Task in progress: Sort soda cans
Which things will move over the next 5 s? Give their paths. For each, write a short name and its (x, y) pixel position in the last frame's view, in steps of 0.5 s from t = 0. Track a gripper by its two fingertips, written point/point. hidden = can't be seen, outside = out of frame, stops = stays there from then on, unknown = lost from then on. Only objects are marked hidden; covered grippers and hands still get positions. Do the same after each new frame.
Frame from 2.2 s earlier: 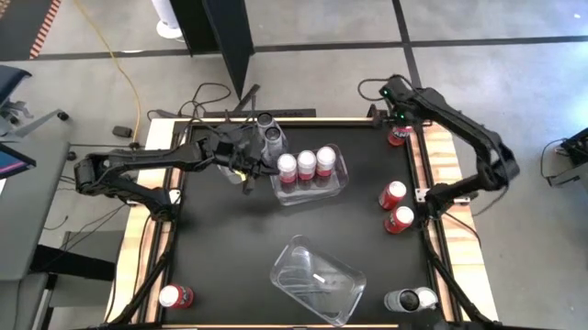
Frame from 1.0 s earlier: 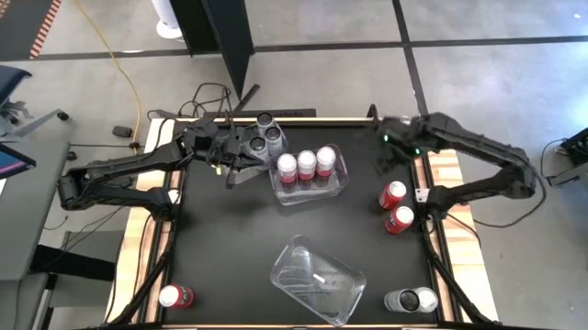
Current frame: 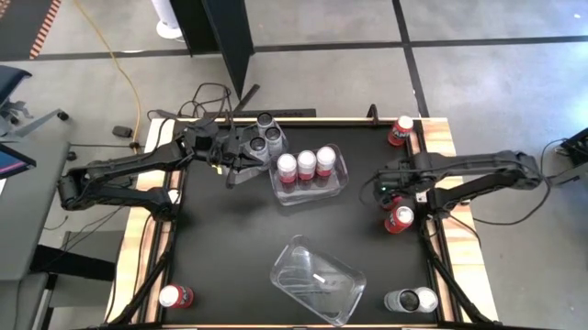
red soda can: (392, 195) (392, 195) (390, 197) (370, 204) (342, 221) (316, 247) hidden hidden hidden hidden hidden
robot's left gripper: (263, 164)/(263, 164) (263, 164)/(263, 164) (263, 164)/(263, 164) (263, 162)/(263, 162) (272, 181)/(271, 186) (274, 199)/(269, 218) (273, 207)/(268, 225) (270, 219)/(264, 237) (269, 224)/(262, 242) stops
robot's right gripper: (384, 199)/(406, 189) (379, 195)/(400, 188) (379, 197)/(395, 191) (362, 202)/(376, 192) (340, 226)/(345, 207) (319, 252)/(320, 230) (303, 266)/(300, 245) (299, 261)/(297, 240) (298, 258)/(296, 237) (298, 261)/(296, 235) (297, 258)/(295, 231)

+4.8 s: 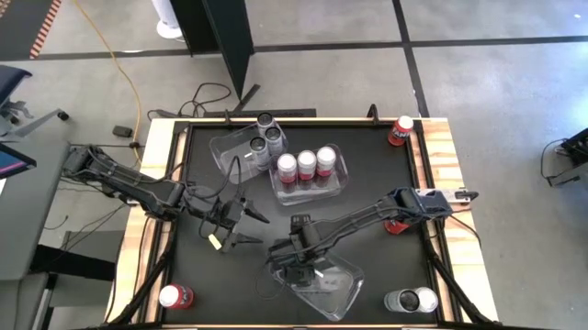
robot's left gripper: (269, 224)/(262, 243) (269, 224)/(262, 243) (268, 224)/(262, 243) (269, 224)/(262, 242) (268, 218)/(263, 236) (253, 229)/(252, 234) (215, 253)/(215, 253) (166, 277)/(166, 277) (156, 306)/(159, 321) (158, 285)/(163, 310) (164, 283)/(171, 307)
robot's right gripper: (298, 261)/(296, 234) (296, 259)/(294, 231) (310, 259)/(313, 232) (322, 280)/(326, 260) (338, 292)/(338, 291) (335, 286)/(335, 285) (327, 272)/(327, 271) (322, 261)/(322, 261) (322, 253)/(321, 252) (324, 258)/(324, 257) (325, 260)/(325, 259)

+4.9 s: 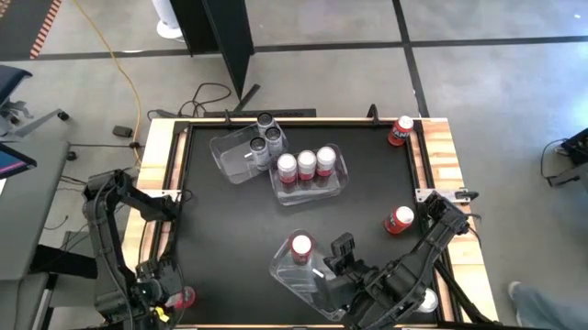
red soda can: (178, 296) (179, 295) (179, 295) (182, 294) (209, 285) (241, 274) (274, 263) hidden hidden hidden hidden
robot's left gripper: (162, 282)/(169, 306) (171, 282)/(178, 304) (178, 283)/(184, 301) (180, 283)/(185, 302) (192, 279)/(196, 299) (231, 252)/(233, 274) (274, 250)/(267, 272) (288, 258)/(279, 278) (290, 260)/(281, 279) (288, 256)/(283, 275) (285, 256)/(280, 277)
robot's right gripper: (325, 260)/(325, 259) (326, 261)/(325, 260) (326, 261)/(326, 261) (326, 261)/(326, 260) (326, 261)/(326, 260) (326, 261)/(326, 261) (336, 270)/(336, 269) (344, 276)/(344, 276) (344, 277)/(344, 277) stops

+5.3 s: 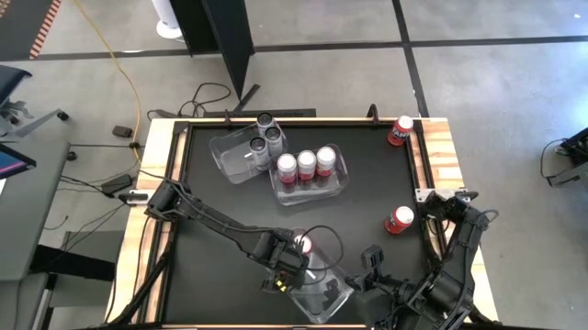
robot's left gripper: (285, 256)/(279, 279) (283, 248)/(278, 272) (281, 247)/(276, 272) (276, 252)/(272, 277) (274, 245)/(270, 271) (276, 239)/(273, 263) (285, 231)/(281, 254) (288, 226)/(288, 250) (300, 226)/(303, 252) stops
robot's right gripper: (347, 280)/(347, 280) (347, 281)/(347, 280) (347, 281)/(347, 281) (348, 281)/(347, 281) (351, 287)/(351, 287) (374, 310)/(373, 305) (379, 306)/(379, 279) (423, 296)/(422, 268) (422, 317)/(412, 285) (410, 316)/(400, 286) (404, 314)/(396, 291)

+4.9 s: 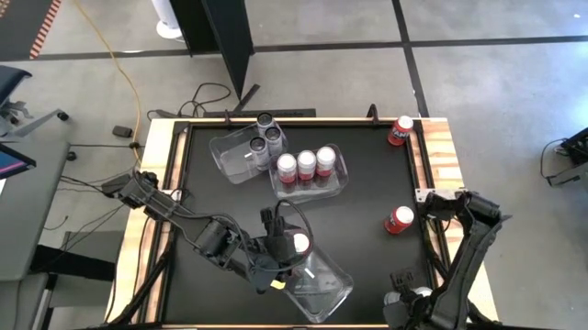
silver can with black top: (401, 302) (386, 286) (372, 270) (356, 250) (335, 214) (310, 183) (296, 163) hidden hidden hidden hidden
robot's left gripper: (300, 229)/(303, 255) (301, 230)/(304, 255) (307, 227)/(308, 252) (315, 218)/(314, 242) (297, 181)/(301, 207) (275, 163)/(278, 186) (293, 154)/(294, 175) (305, 147)/(307, 168) (307, 148)/(308, 167) (306, 150)/(307, 166) (295, 147)/(296, 163)
robot's right gripper: (405, 316)/(396, 290) (401, 307)/(395, 287) (391, 299)/(385, 278) (366, 258)/(363, 236) (346, 220)/(343, 199) (318, 190)/(315, 170) (307, 164)/(304, 144) (302, 161)/(299, 143) (301, 164)/(298, 145) (301, 166)/(298, 146) (306, 168)/(302, 139)

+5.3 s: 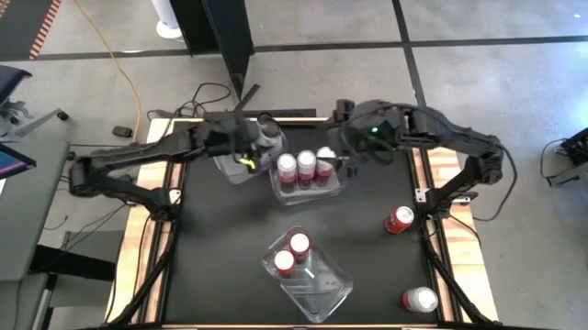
silver can with black top: (269, 135) (243, 130) (227, 131) (231, 132) (234, 133) (238, 134) (237, 133) (236, 138) (235, 144) stops
robot's left gripper: (272, 131)/(276, 146) (237, 121)/(248, 131) (231, 128)/(242, 136) (233, 132)/(242, 141) (240, 135)/(249, 144) (240, 132)/(250, 140) (239, 132)/(249, 140) (238, 133)/(250, 141) (238, 131)/(249, 139) (235, 124)/(247, 133) (229, 115)/(241, 124)

